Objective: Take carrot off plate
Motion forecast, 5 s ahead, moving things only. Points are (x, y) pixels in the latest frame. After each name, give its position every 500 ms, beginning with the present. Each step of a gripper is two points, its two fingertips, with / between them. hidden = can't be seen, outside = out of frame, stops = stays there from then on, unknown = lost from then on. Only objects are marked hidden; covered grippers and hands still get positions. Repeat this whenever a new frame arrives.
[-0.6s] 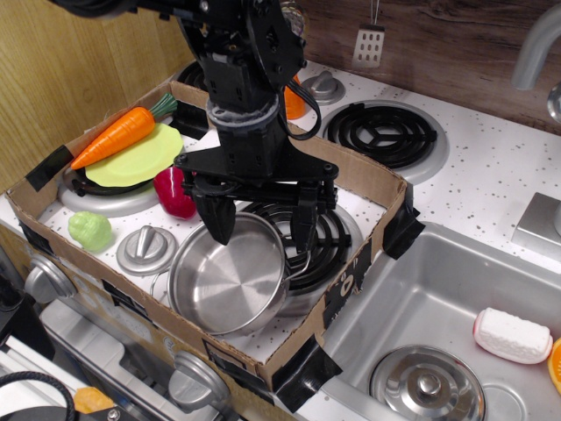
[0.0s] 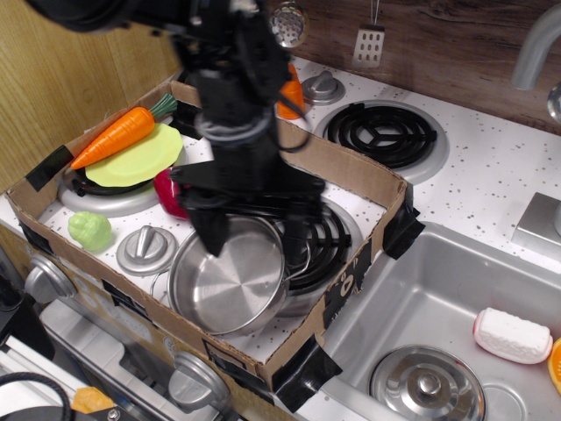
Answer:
orange toy carrot with green top: (124, 133) (124, 133) (124, 133) (124, 133) (124, 133) (124, 133) (125, 136) (127, 138) (125, 140) (129, 141) (167, 138)
black robot gripper: (215, 254)/(295, 258) (161, 201)/(227, 214) (107, 148)/(160, 169) (109, 137)/(153, 164) (115, 131)/(149, 162) (110, 115)/(143, 147) (114, 123)/(147, 153) (118, 134)/(149, 162) (114, 140)/(136, 159) (116, 143)/(139, 158) (152, 148)/(182, 151)

